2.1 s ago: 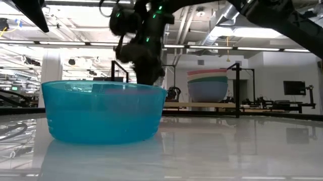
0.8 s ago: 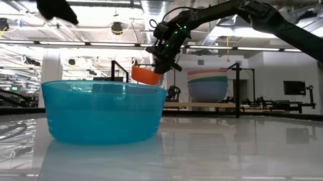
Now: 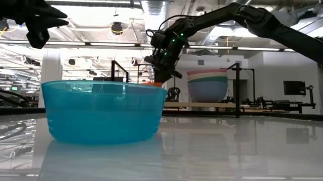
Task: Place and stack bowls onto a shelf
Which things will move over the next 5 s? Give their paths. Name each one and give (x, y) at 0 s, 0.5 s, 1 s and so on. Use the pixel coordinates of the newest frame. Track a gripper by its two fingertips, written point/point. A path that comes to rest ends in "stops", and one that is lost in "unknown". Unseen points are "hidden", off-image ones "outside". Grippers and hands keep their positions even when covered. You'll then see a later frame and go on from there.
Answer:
translucent blue bowl: (104, 112) (104, 112) (104, 112) (104, 112) (104, 112) (120, 106) (131, 69) (140, 57) (145, 75) (150, 81) (150, 88)
left gripper: (68, 16)/(69, 23) (69, 32)/(70, 39) (71, 49)/(71, 55) (66, 45)/(68, 51) (62, 46)/(62, 48) (64, 47)/(64, 50) (63, 47)/(63, 49) (63, 45)/(63, 48) (66, 42)/(65, 45) (69, 44)/(68, 47) (69, 44)/(69, 47)
right gripper: (156, 88)/(160, 89) (151, 69)/(155, 73) (145, 49)/(151, 56) (136, 80)/(143, 87) (126, 93)/(131, 98) (134, 98)/(134, 101) (140, 69)/(141, 70) (148, 58)/(151, 59) (154, 76)/(157, 77) (159, 78)/(162, 80) (155, 78)/(160, 80)

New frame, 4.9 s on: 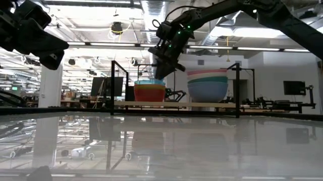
right gripper: (155, 78)/(160, 80) outside outside outside (241, 33)/(240, 40) (246, 36)/(245, 43) (252, 40)/(250, 46) (254, 44)/(253, 48) (252, 47)/(252, 50) stops

